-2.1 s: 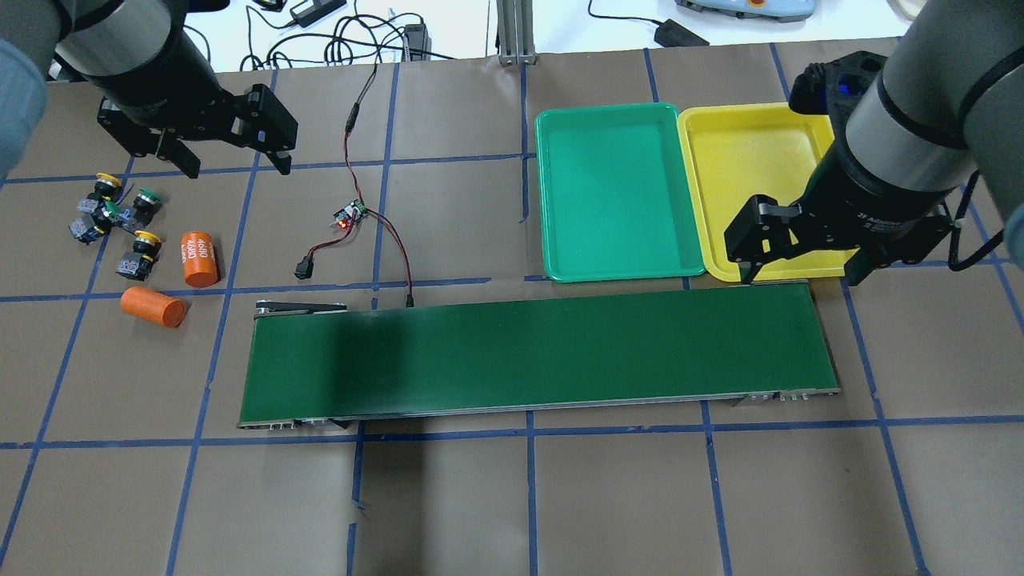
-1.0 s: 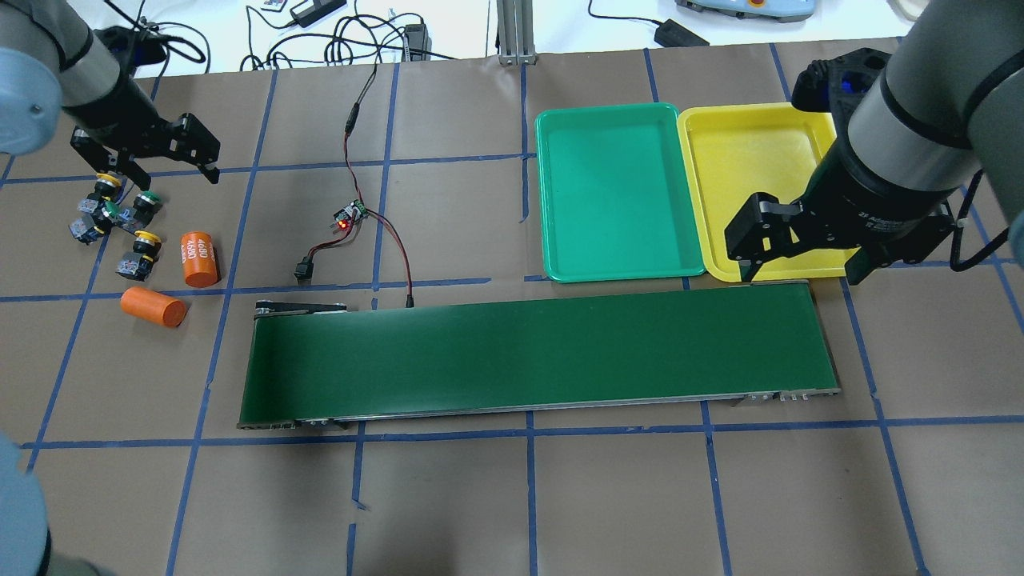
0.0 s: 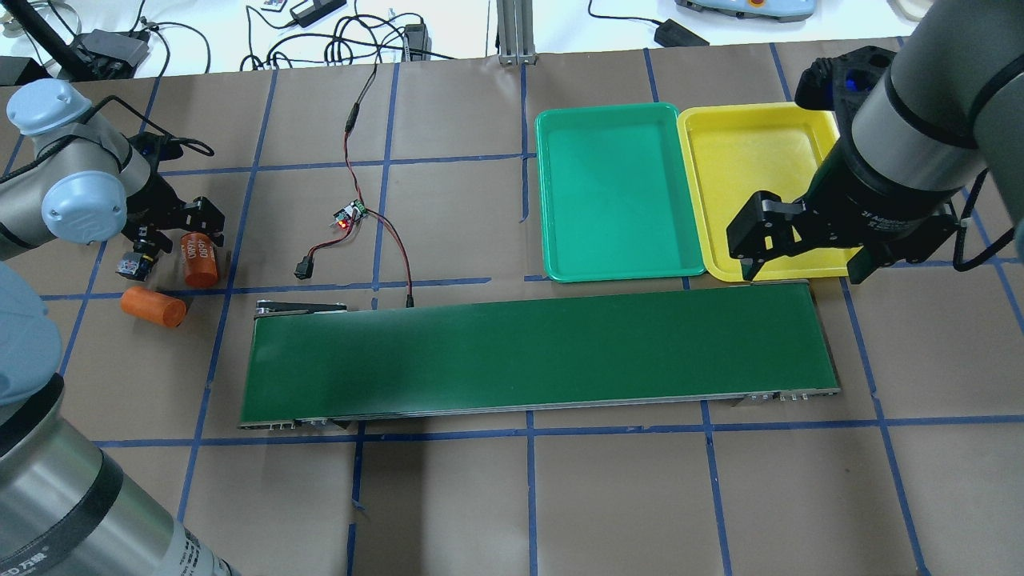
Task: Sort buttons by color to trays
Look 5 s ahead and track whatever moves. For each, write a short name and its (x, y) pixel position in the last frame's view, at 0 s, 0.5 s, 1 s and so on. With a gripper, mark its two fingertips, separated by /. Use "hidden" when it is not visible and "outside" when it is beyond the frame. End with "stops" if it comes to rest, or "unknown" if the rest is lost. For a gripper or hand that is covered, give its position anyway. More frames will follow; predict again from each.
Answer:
orange cylinder marked 4680: (198, 258) (201, 262) (248, 276) (299, 292) (339, 332) (340, 354) (347, 357) (364, 351) (381, 346) (391, 345) (406, 344)
robot's left gripper: (172, 247)/(221, 241) (189, 258)/(218, 252) (201, 241)/(229, 227) (267, 283)/(294, 260) (321, 348)/(345, 323) (295, 352)/(333, 320) (198, 296)/(260, 264) (101, 287)/(162, 261) (110, 303)/(164, 277) (126, 314)/(170, 288) (136, 308)/(165, 291)

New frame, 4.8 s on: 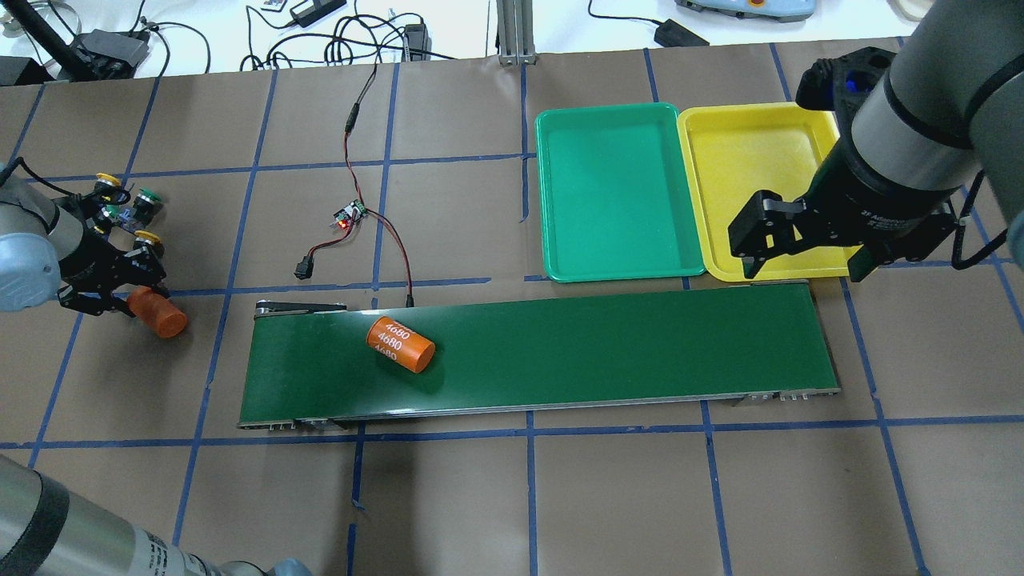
orange cylinder marked 4680: (402, 344) (413, 344) (425, 344) (436, 345) (447, 348) (459, 350) (472, 350) (485, 349) (498, 347) (511, 347) (524, 346)
plain orange cylinder: (157, 312) (164, 292) (248, 311) (323, 331) (347, 345) (368, 353) (382, 350) (395, 350) (407, 349) (420, 349) (433, 348)
yellow push button: (139, 256) (139, 256) hidden hidden hidden (139, 256) (139, 256) (139, 256) (139, 256) (142, 254) (202, 284)
robot's left gripper: (138, 312)/(166, 295) (139, 297)/(169, 277) (215, 302)/(243, 276) (301, 351)/(324, 322) (308, 344)/(340, 307) (174, 289)/(228, 247) (63, 245)/(122, 223) (90, 232)/(139, 236) (116, 252)/(160, 259) (133, 261)/(154, 264) (163, 263)/(186, 262)
robot's right gripper: (750, 269)/(847, 273) (750, 270)/(847, 274) (754, 267)/(851, 270) (755, 267)/(852, 270) (755, 268)/(852, 271) (756, 267)/(853, 271) (756, 268)/(853, 271) (755, 243)/(851, 247) (754, 254)/(849, 258) (756, 263)/(851, 267) (760, 271)/(855, 276)

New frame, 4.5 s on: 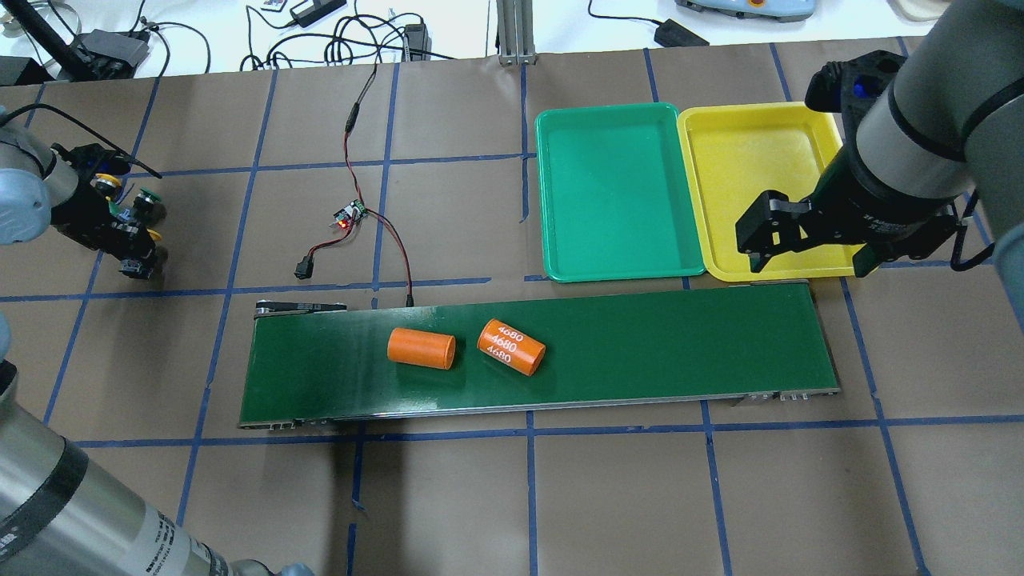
orange cylinder marked 4680: (512, 347) (524, 346) (536, 345) (549, 344) (561, 344) (575, 343) (588, 342) (601, 342) (613, 341) (626, 340) (638, 339)
plain orange cylinder: (421, 349) (434, 348) (446, 347) (459, 346) (472, 346) (485, 346) (497, 345) (510, 343) (522, 342) (534, 342) (546, 342)
yellow push button: (142, 254) (204, 285) (266, 315) (327, 345) (338, 341) (351, 339) (364, 338) (376, 338) (388, 336) (400, 336) (411, 335)
green push button: (139, 211) (139, 211) (139, 211) (139, 211) hidden (139, 211) (139, 211) (139, 211) (139, 211) (144, 218) (187, 235)
robot's left gripper: (132, 261)/(154, 264) (166, 264)/(190, 263) (269, 318)/(295, 318) (320, 356)/(346, 357) (287, 323)/(338, 323) (175, 238)/(234, 237) (105, 163)/(152, 180) (112, 183)/(150, 200) (129, 201)/(166, 216) (142, 215)/(166, 224) (172, 226)/(188, 228)
robot's right gripper: (756, 263)/(852, 267) (760, 273)/(855, 278) (750, 311)/(847, 315) (734, 320)/(829, 325) (736, 321)/(831, 325) (736, 320)/(831, 324) (739, 330)/(833, 334) (741, 333)/(836, 336) (751, 335)/(847, 337) stops

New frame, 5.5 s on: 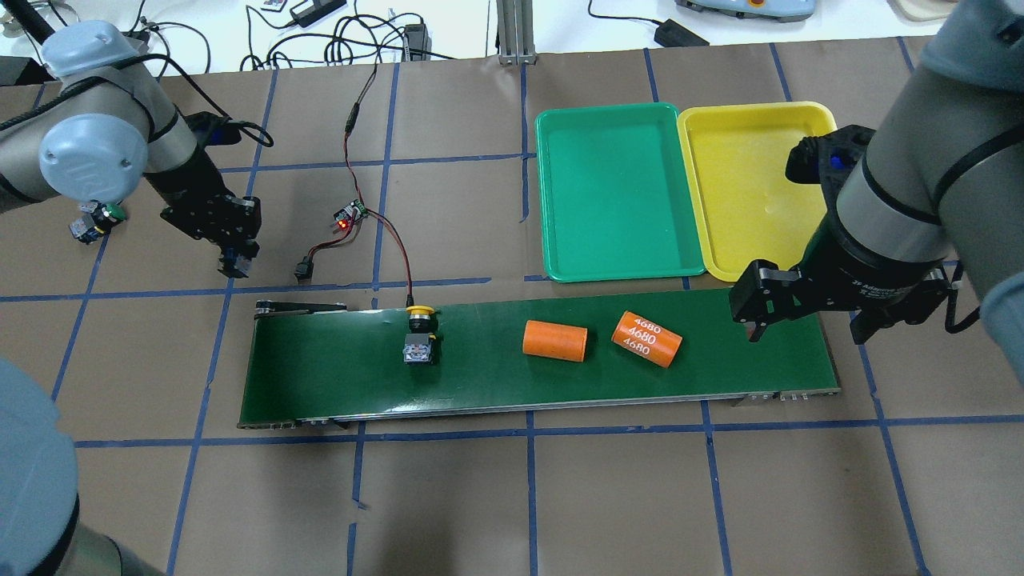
orange cylinder marked 4680: (646, 339) (661, 339) (675, 338) (686, 338) (698, 337) (711, 336) (724, 335) (735, 333) (749, 334) (764, 334) (778, 334)
plain orange cylinder: (555, 341) (570, 339) (582, 339) (593, 338) (605, 338) (619, 336) (632, 336) (642, 335) (656, 334) (671, 334) (683, 333)
yellow push button: (421, 334) (434, 333) (446, 333) (457, 332) (469, 331) (482, 330) (494, 330) (505, 330) (518, 329) (532, 328) (544, 327)
green push button: (235, 254) (327, 326) (355, 341) (366, 341) (378, 340) (391, 339) (403, 338) (414, 338) (426, 338) (440, 337) (453, 336)
yellow push button: (99, 195) (99, 195) (99, 195) hidden (99, 195) (99, 195) (99, 195) (99, 195) (110, 181) (158, 181) (229, 231)
robot's left gripper: (257, 266)/(276, 265) (328, 328)/(350, 325) (334, 338)/(363, 335) (264, 267)/(327, 258) (121, 210)/(174, 213) (59, 171)/(110, 174) (79, 185)/(128, 183) (91, 194)/(129, 193) (101, 184)/(119, 184) (164, 163)/(183, 162) (235, 227)/(256, 224)
robot's right gripper: (755, 330)/(852, 332) (769, 314)/(865, 320) (773, 309)/(866, 316) (769, 301)/(859, 309) (763, 274)/(851, 282) (742, 276)/(826, 285) (738, 274)/(822, 283) (728, 277)/(810, 286) (680, 287)/(760, 297) (621, 311)/(697, 322) (580, 302)/(651, 314)

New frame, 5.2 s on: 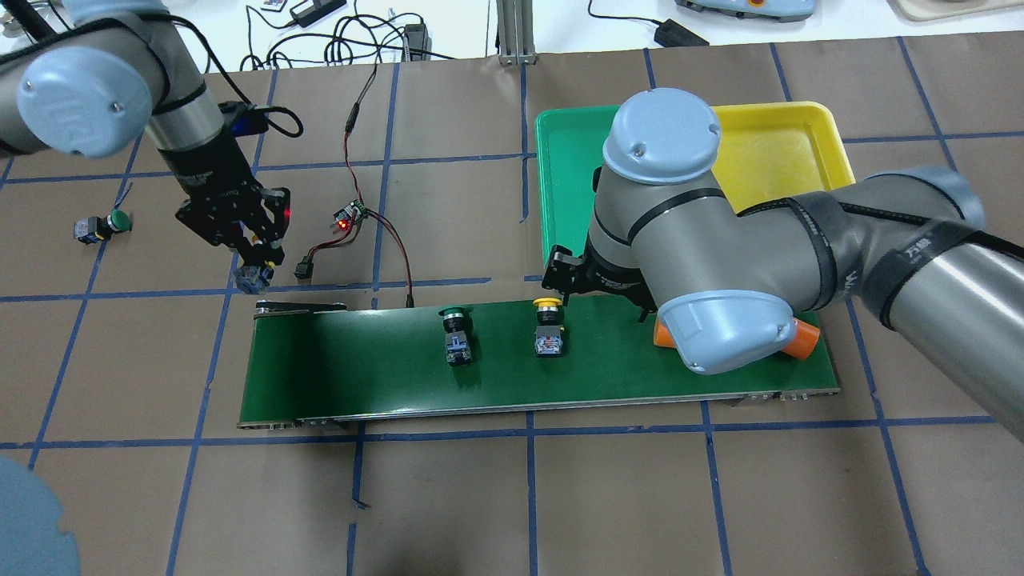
orange cylinder marked 4680: (784, 334) (795, 334) (806, 333) (828, 338) (874, 356) (905, 370) (907, 377) (904, 369) stops
plain orange cylinder: (688, 333) hidden (717, 331) (731, 331) (743, 329) (755, 328) (768, 326) (781, 326) (794, 325) (808, 323) (823, 327)
yellow push button: (549, 326) (562, 326) (574, 326) (595, 315) (638, 271) (700, 231) (799, 201) (783, 223) (781, 226) (781, 226) hidden
green push button: (458, 336) (470, 334) (483, 334) (496, 333) (508, 332) (520, 331) (532, 330) (546, 330) (559, 328) (573, 328) (586, 326)
yellow push button: (254, 267) (309, 339) (339, 348) (352, 345) (365, 345) (377, 344) (390, 344) (403, 343) (417, 341) (429, 340) (442, 339)
green push button: (102, 227) hidden hidden hidden hidden (102, 227) (102, 227) (104, 229) (107, 227) (195, 251) (301, 300)
robot's left gripper: (259, 267)/(281, 265) (310, 334)/(332, 332) (320, 337)/(353, 335) (224, 252)/(286, 248) (110, 182)/(158, 193) (76, 183)/(107, 208) (89, 201)/(112, 230) (96, 224)/(116, 245) (102, 230)/(120, 239) (182, 256)/(212, 257) (298, 313)/(331, 309)
robot's right gripper: (569, 300)/(638, 315) (547, 298)/(612, 314) (551, 324)/(613, 341) (565, 336)/(603, 349) (593, 311)/(622, 321) (703, 231)/(733, 240) (784, 208)/(815, 212) (772, 200)/(813, 204) (760, 205)/(831, 213) (714, 238)/(790, 244) (646, 286)/(715, 290)

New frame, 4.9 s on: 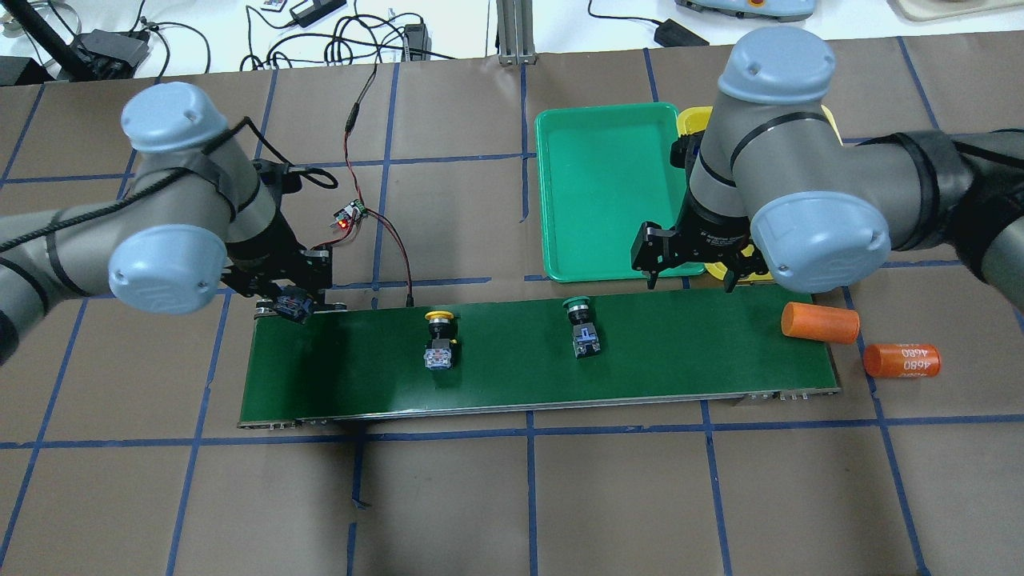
orange cylinder marked 4680: (902, 360) (912, 372) (918, 384) (921, 392) stops
plain orange cylinder: (819, 322) (850, 364) (859, 381) stops
green push button: (584, 326) (596, 326) (608, 326) (622, 324) (631, 285) (633, 203) (621, 181) stops
yellow push button: (440, 339) (453, 339) (464, 339) (476, 338) (488, 337) (500, 336) (512, 336) (523, 334) (535, 334) (547, 333) (558, 333)
green push button: (298, 296) (325, 323) (343, 339) (355, 338) (367, 337) (380, 336) (392, 336) (403, 334) (415, 333) (427, 333) (438, 332)
robot's left gripper: (285, 305)/(319, 301) (323, 343)/(356, 336) (314, 342)/(359, 330) (271, 272)/(341, 255) (223, 186)/(306, 168) (203, 173)/(288, 158) (200, 154)/(285, 140) stops
robot's right gripper: (654, 282)/(724, 285) (614, 296)/(679, 304) (584, 317)/(647, 325) (609, 340)/(639, 343) (622, 309)/(645, 311) (624, 213)/(646, 214) (613, 202)/(658, 205) (625, 239)/(693, 242) (651, 262)/(722, 263) (658, 260)/(729, 262) (661, 258)/(733, 260)

